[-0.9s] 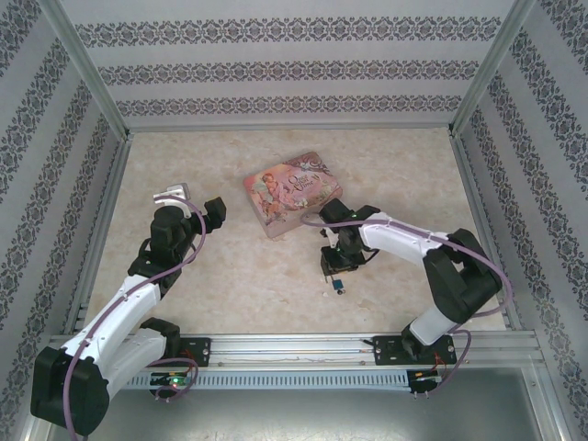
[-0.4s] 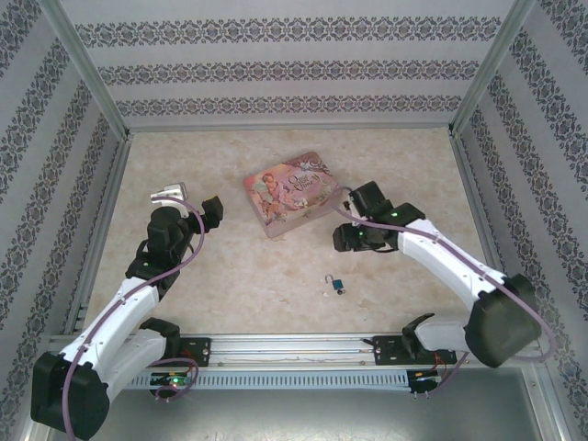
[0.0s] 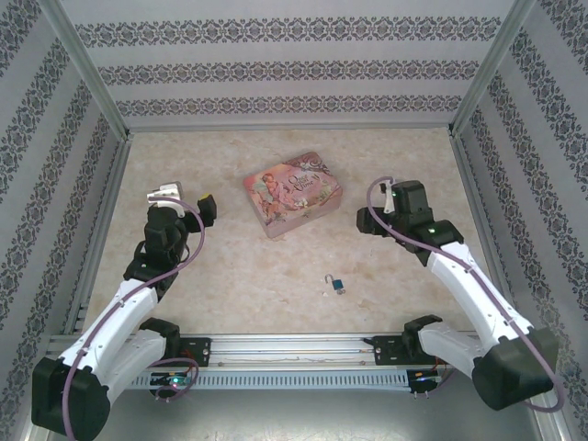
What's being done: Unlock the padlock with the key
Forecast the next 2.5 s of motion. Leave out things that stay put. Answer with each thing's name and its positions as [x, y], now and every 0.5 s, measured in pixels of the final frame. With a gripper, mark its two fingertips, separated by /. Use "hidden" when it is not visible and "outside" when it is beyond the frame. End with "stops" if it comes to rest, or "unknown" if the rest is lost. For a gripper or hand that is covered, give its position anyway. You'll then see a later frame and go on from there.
robot's left gripper: [171, 200]/[205, 196] [154, 207]/[189, 200] [162, 216]/[195, 212] [174, 211]/[205, 211] [174, 203]/[205, 203] [174, 203]/[205, 203]
robot's right gripper: [363, 216]/[387, 217] [385, 209]/[418, 213] [387, 205]/[418, 209] [383, 203]/[414, 204] [383, 196]/[414, 198] [384, 197]/[415, 200]

